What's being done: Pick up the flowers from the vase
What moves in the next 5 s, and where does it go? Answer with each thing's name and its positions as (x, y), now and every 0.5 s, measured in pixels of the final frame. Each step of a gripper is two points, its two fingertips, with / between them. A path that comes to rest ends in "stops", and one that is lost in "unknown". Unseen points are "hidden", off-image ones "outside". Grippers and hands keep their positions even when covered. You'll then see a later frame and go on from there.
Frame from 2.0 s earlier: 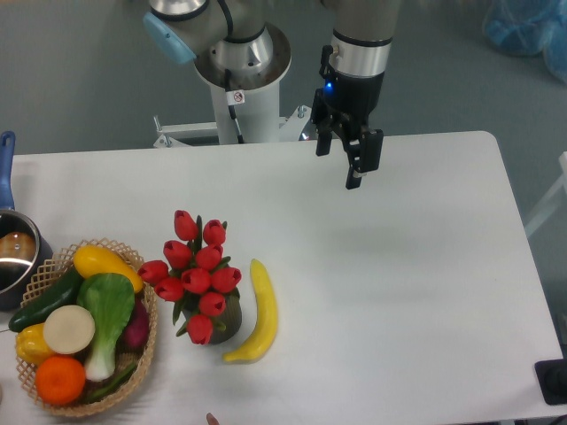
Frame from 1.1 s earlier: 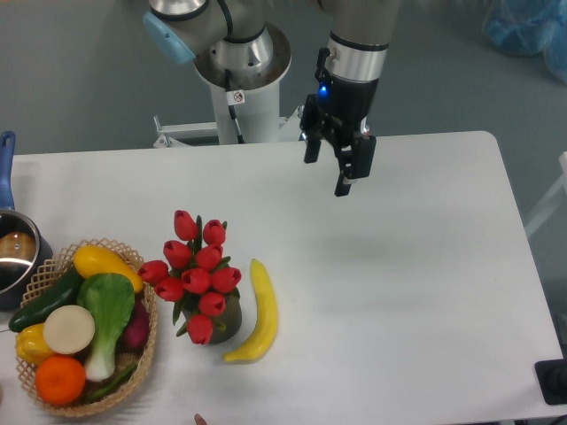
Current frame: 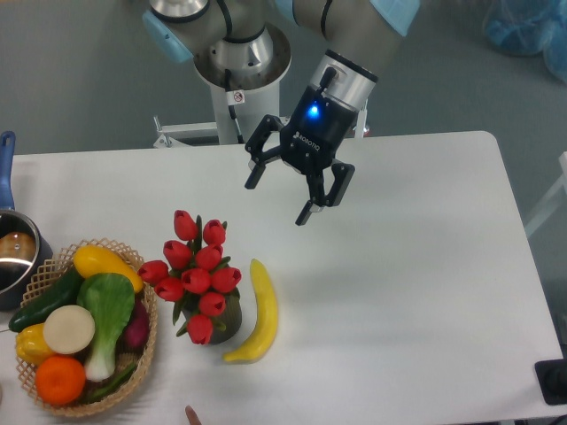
gripper: (295, 225)/(248, 191) (287, 233)/(241, 198) (288, 266)/(244, 226) (274, 284)/(236, 242) (250, 284)/(217, 241) (234, 291)/(204, 246) (229, 303)/(200, 257) (220, 311)/(192, 264) (214, 313)/(186, 265) (207, 313)/(183, 270) (200, 309)/(182, 275)

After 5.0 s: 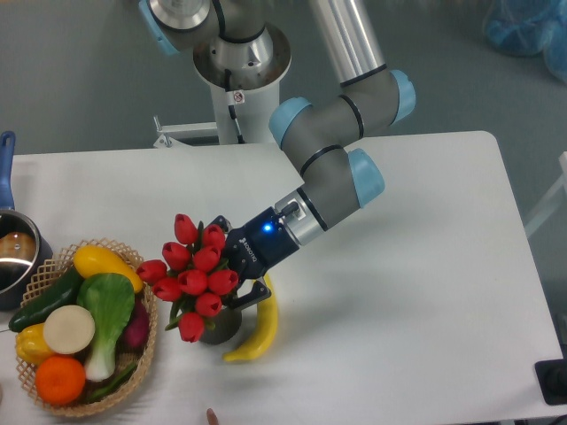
red tulip bouquet: (191, 276) (187, 274) (187, 272) (188, 264) (187, 243) (175, 218) (167, 198) (181, 184) (216, 175) (251, 170) (276, 164)
dark cylindrical vase: (207, 300) (207, 300) (207, 300) (207, 300) (207, 300) (206, 298) (205, 289) (198, 284) stops
gripper: (200, 309)/(182, 275) (196, 305)/(183, 280) (195, 302)/(183, 280) (196, 298)/(184, 276) (195, 279)/(180, 255) (179, 260)/(163, 235) (167, 244)/(151, 218) (177, 238)/(159, 211) (209, 227)/(188, 200) (243, 225)/(220, 199) (266, 221)/(241, 196)

